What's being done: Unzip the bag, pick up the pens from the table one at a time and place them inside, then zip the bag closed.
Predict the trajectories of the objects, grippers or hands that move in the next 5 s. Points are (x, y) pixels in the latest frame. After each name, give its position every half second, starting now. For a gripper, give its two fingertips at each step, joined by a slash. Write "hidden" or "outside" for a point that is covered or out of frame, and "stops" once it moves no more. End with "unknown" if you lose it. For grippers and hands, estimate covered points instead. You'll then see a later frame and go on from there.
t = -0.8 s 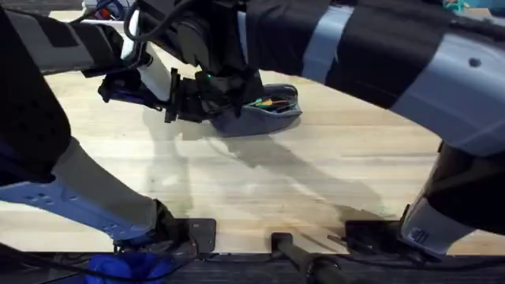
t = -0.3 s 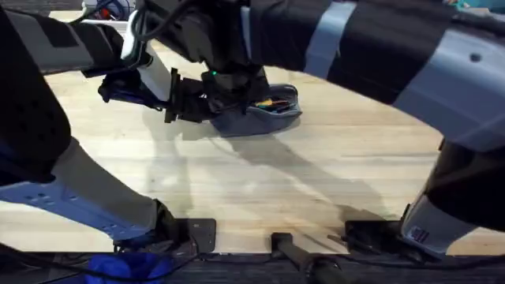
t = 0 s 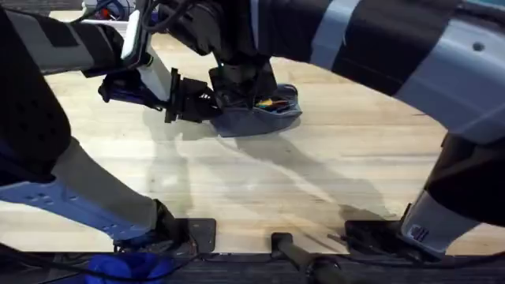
right gripper: (234, 105)/(238, 106) (245, 102)/(249, 103) (256, 102)/(260, 103) (266, 102)/(270, 103) (276, 101)/(280, 102) (287, 101)/(291, 101) (299, 100)/(303, 100) (306, 102)/(310, 103) (313, 106)/(316, 107) (319, 109)/(322, 111) (331, 113)/(335, 115)

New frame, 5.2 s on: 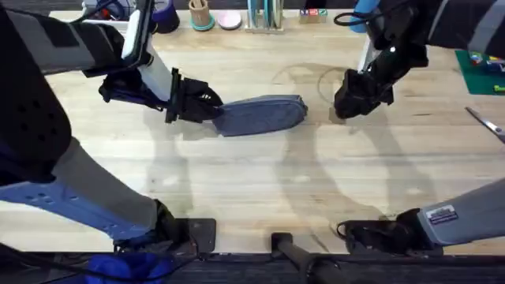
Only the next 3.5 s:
left gripper: (223, 106)/(222, 113) (223, 106)/(222, 113) (223, 106)/(222, 113) (220, 98)/(220, 113) (217, 88)/(217, 112) (213, 78)/(215, 112) (196, 75)/(205, 109) (175, 72)/(194, 106)
right gripper: (337, 115)/(341, 117) (339, 107)/(349, 110) (332, 99)/(366, 108) (331, 99)/(370, 109) (332, 101)/(371, 111) (332, 103)/(372, 112) (327, 100)/(369, 106) (322, 96)/(364, 97)

